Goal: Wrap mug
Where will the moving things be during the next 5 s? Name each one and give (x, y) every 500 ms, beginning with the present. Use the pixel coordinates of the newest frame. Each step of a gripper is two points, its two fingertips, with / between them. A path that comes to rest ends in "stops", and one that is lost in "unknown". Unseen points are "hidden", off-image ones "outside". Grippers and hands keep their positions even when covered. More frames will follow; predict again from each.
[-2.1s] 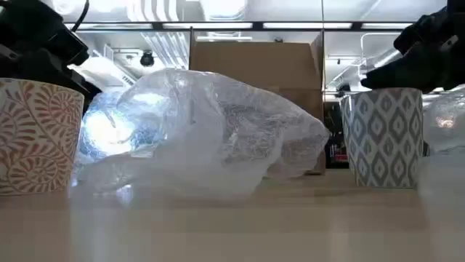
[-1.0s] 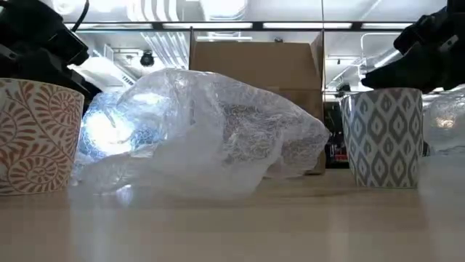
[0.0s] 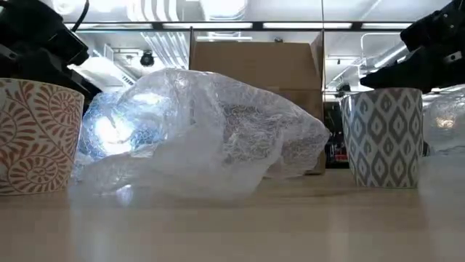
grey patterned mug: (383, 137) (383, 137) (383, 137) (383, 137) (383, 137) (383, 137) (385, 136) (388, 134) (378, 137) (367, 139) (368, 146)
bubble wrap sheet: (448, 146) (448, 146) (448, 146) (448, 146) (448, 146) (448, 146) (448, 146) (448, 146) (444, 150) (440, 154) (440, 154)
left gripper: (113, 113)/(105, 116) (113, 113)/(105, 116) (113, 113)/(105, 116) (113, 113)/(105, 116) (113, 112)/(106, 116) (116, 80)/(110, 81) (126, 38)/(123, 34) (143, 42)/(140, 37) (162, 46)/(160, 40) (181, 49)/(179, 44) (194, 58)/(192, 53)
right gripper: (360, 83)/(363, 79) (360, 83)/(363, 79) (360, 61)/(363, 53) (360, 38)/(364, 28) (355, 35)/(356, 12) (356, 84)/(347, 47) (371, 118)/(362, 110) (377, 128)/(370, 121) (373, 131)/(367, 126) (369, 135)/(363, 131) (371, 135)/(364, 131)

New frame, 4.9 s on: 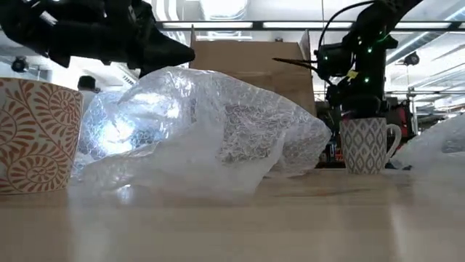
bubble wrap sheet: (440, 154) (440, 154) (440, 154) (434, 159) (429, 164) (423, 170) (423, 170) (423, 170) (423, 170) (418, 158) (398, 113)
left gripper: (194, 57)/(193, 52) (193, 62)/(192, 57) (193, 62)/(192, 57) (194, 61)/(192, 56) (194, 60)/(192, 54) (194, 59)/(193, 53) (194, 59)/(192, 54) (193, 60)/(192, 55) (193, 61)/(192, 55) (196, 54)/(194, 49) (220, 41)/(220, 35)
right gripper: (369, 140)/(362, 136) (381, 114)/(374, 111) (414, 64)/(399, 55) (430, 88)/(402, 68) (446, 111)/(405, 81) (462, 135)/(408, 93) (463, 104)/(403, 71) (464, 80)/(399, 54) outside outside (384, 25)/(388, 22)

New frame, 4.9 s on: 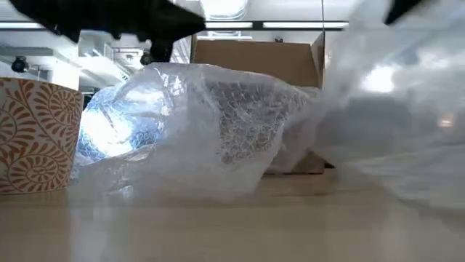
crumpled bubble wrap: (196, 130) (195, 133) (189, 135) (169, 136) (178, 136) (142, 128) (169, 136) (149, 132) (131, 121) (146, 123) (136, 118)
bubble wrap sheet: (398, 113) (398, 115) (396, 116) (390, 118) (396, 118) (376, 132) (384, 132) (379, 126) (384, 136) (391, 131) (387, 121)
left gripper: (205, 27)/(203, 21) (282, 97)/(285, 91) (329, 159)/(335, 155) (285, 167)/(289, 164) (343, 164)/(349, 159) (245, 162)/(249, 160) (339, 103)/(346, 97) (277, 178)/(283, 175) (237, 154)/(244, 151) (290, 132)/(297, 128) (249, 165)/(256, 162)
right gripper: (386, 24)/(390, 21) (374, 26)/(379, 26) (367, 29)/(372, 31) (375, 35)/(380, 38) (369, 33)/(374, 36) (397, 47)/(403, 49) (396, 48)/(401, 51) (385, 26)/(391, 30) (442, 28)/(449, 31) outside outside

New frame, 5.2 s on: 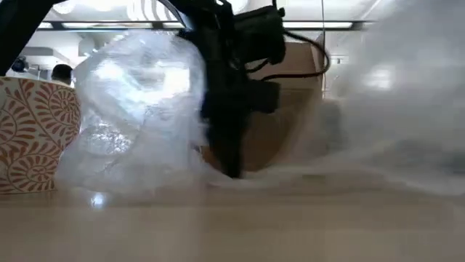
crumpled bubble wrap: (132, 116) (133, 116) (133, 116) (136, 117) (137, 117) (137, 118) (138, 120) (137, 119) (113, 113) (110, 103) (117, 103)
bubble wrap sheet: (385, 116) (376, 120) (367, 123) (361, 129) (361, 133) (360, 132) (357, 139) (350, 143) (328, 149) (326, 144) (330, 141)
cardboard box: (257, 107) (255, 107) (253, 107) (248, 107) stops
left gripper: (232, 178)/(240, 176) (246, 176)/(253, 174) (259, 174)/(265, 172) (266, 173)/(271, 170) (262, 172)/(268, 170) (265, 166)/(271, 163) (275, 150)/(281, 147) (239, 167)/(246, 164) (185, 165)/(192, 162) (162, 106)/(168, 103) (238, 74)/(243, 69)
right gripper: outside outside outside (412, 156)/(422, 159) (445, 156)/(458, 159) outside (440, 149)/(429, 142) (457, 163)/(443, 156) (462, 172)/(450, 166) (437, 160)/(426, 155) (435, 148)/(424, 144)

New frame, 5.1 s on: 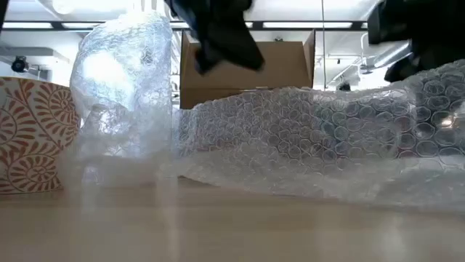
crumpled bubble wrap: (118, 104) (114, 99) (118, 100) (113, 97) (106, 95) stops
bubble wrap sheet: (331, 140) (331, 138) (334, 135) (329, 135) (321, 136) (316, 136) (316, 136) (316, 136) (316, 138) (316, 140) (316, 142)
left gripper: (257, 70)/(263, 64) (230, 168)/(238, 163) (240, 134)/(247, 130) (198, 173)/(205, 170) (193, 166)/(200, 163) (191, 162)/(197, 159) (193, 163)/(199, 160) (194, 163)/(200, 160) (196, 163)/(203, 160) (199, 164)/(205, 161) (201, 164)/(208, 161)
right gripper: (436, 146)/(425, 142) (454, 151)/(442, 146) (434, 98)/(424, 93) outside outside (382, 100)/(371, 96) (377, 131)/(367, 127) (390, 125)/(381, 121) (391, 126)/(388, 123) (387, 132)/(393, 129) (385, 135)/(395, 133)

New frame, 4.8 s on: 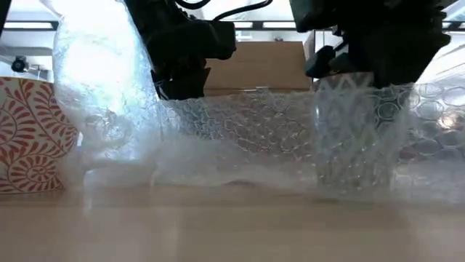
bubble wrap sheet: (316, 142) (316, 142) (316, 143) (323, 139) (330, 135) (335, 131) (336, 126) (332, 126) (327, 126) (329, 123) (330, 121)
left gripper: (201, 164)/(207, 161) (202, 164)/(209, 161) (214, 163)/(220, 160) (220, 161)/(226, 158) (226, 159)/(232, 155) (242, 127)/(249, 122) (288, 73)/(295, 66) (334, 72)/(340, 64) (340, 81)/(346, 73) (338, 66)/(343, 58) (335, 51)/(341, 43)
right gripper: (385, 135)/(395, 133) outside outside outside outside outside (331, 75)/(338, 79) (331, 71)/(339, 75) (335, 66)/(346, 70) (344, 71)/(358, 72) (352, 77)/(370, 75)

